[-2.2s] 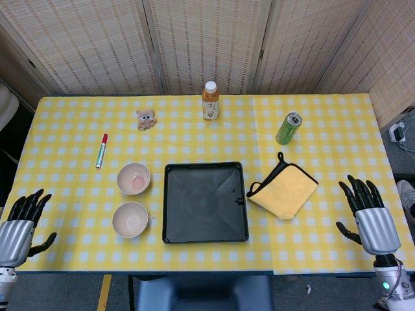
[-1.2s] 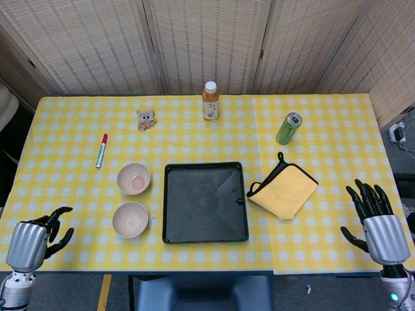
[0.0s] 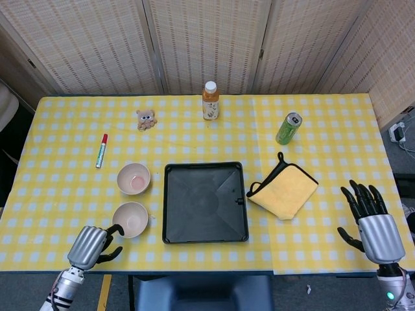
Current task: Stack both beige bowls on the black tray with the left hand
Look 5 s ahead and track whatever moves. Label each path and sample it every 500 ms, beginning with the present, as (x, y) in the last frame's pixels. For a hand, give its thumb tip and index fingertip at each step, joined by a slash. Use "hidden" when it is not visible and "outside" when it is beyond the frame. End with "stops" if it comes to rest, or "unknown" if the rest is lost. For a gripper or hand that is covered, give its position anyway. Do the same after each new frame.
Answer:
beige bowl: (130, 220) (130, 220) (130, 220) (136, 218) (143, 216) (159, 204) (189, 198) (197, 197) (196, 203) stops
left robot hand: (121, 247)/(123, 235) (128, 244)/(129, 233) (133, 240)/(135, 234) (133, 236)/(135, 232) (133, 232)/(134, 229) (148, 222)/(150, 218) (177, 214)/(180, 211) (185, 211)/(189, 207) (188, 217)/(196, 194) (153, 213)/(155, 201) (140, 202)/(140, 194)
right robot hand: (338, 228)/(342, 188) (340, 228)/(343, 187) (339, 228)/(342, 188) (337, 229)/(339, 188) (336, 230)/(337, 189) (336, 229)/(337, 189) (340, 227)/(344, 185) (348, 226)/(355, 184) (348, 228)/(355, 186) (344, 232)/(348, 190) (344, 231)/(348, 189)

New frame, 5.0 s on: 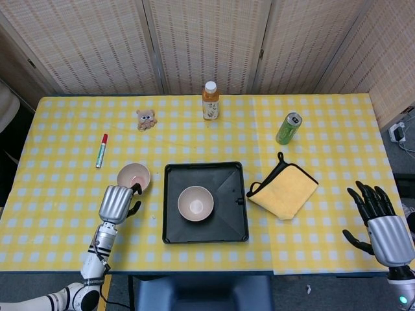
beige bowl with pink center: (134, 179) (134, 179) (134, 179) (130, 178) (139, 181) (156, 191) (174, 201) (187, 204) (192, 204) stops
left robot hand: (140, 202)/(140, 194) (136, 197)/(137, 191) (134, 196)/(134, 190) (132, 196)/(130, 192) (140, 199)/(138, 196) (153, 210)/(152, 207) (168, 219)/(169, 213) (179, 220)/(183, 211) (184, 220)/(189, 210) (186, 220)/(190, 209) (186, 220)/(193, 203)
right robot hand: (344, 231)/(348, 189) (344, 230)/(349, 189) (345, 229)/(350, 188) (348, 229)/(355, 188) (345, 229)/(350, 188) (343, 233)/(347, 192) (347, 237)/(353, 195) (352, 236)/(361, 194) (354, 235)/(363, 193) stops

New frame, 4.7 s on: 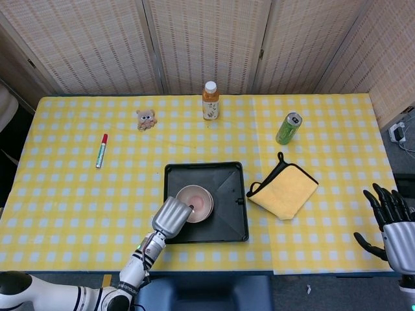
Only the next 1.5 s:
left robot hand: (186, 220)/(191, 210) (185, 219)/(194, 198) (114, 219)/(111, 189) (71, 220)/(62, 183)
right robot hand: (355, 233)/(364, 191) (355, 233)/(364, 190) (348, 231)/(355, 189) (344, 230)/(349, 189)

